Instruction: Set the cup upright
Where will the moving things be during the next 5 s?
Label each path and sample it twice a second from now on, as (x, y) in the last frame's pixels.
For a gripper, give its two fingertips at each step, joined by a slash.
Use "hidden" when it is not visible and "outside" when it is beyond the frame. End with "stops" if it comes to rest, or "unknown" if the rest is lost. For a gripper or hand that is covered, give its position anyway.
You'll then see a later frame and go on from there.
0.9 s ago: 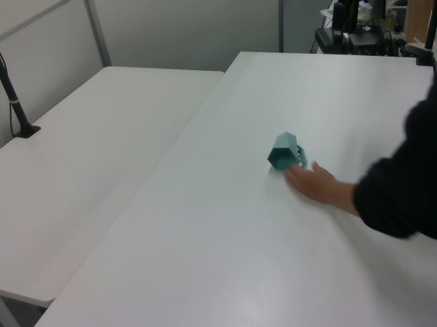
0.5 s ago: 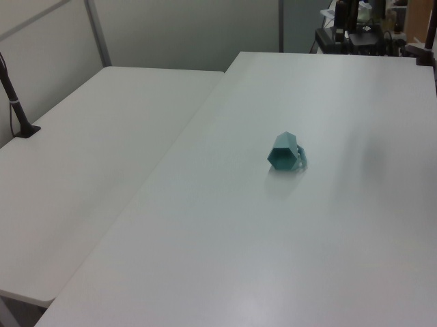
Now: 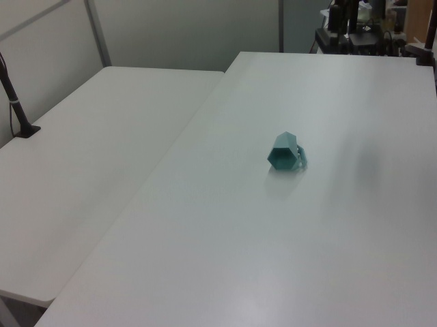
teal hexagonal cup: (286, 152) (286, 152) (286, 152) (286, 152) hidden hidden hidden hidden hidden (283, 127) (290, 120)
gripper: (341, 35)/(332, 46) (312, 54)/(302, 75) (293, 86)/(283, 118) (286, 116)/(280, 150) (293, 127)/(288, 157) (289, 128)/(284, 158) (288, 133)/(285, 153) (287, 137)/(286, 143) (284, 137)/(284, 141) (286, 122)/(284, 126) (297, 110)/(295, 112)

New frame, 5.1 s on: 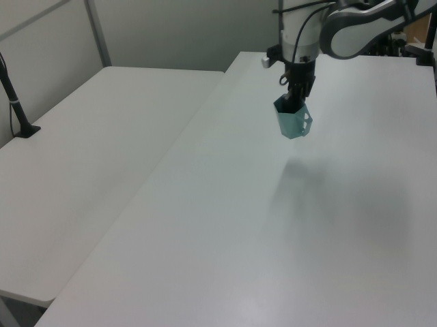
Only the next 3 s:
teal hexagonal cup: (292, 118) (314, 118) (322, 128) (319, 132) stops
gripper: (298, 111)/(296, 114) (322, 116)/(320, 117) (328, 126)/(326, 127) (324, 130)/(321, 132) (331, 114)/(315, 122) (322, 82)/(304, 88) (333, 43)/(321, 53)

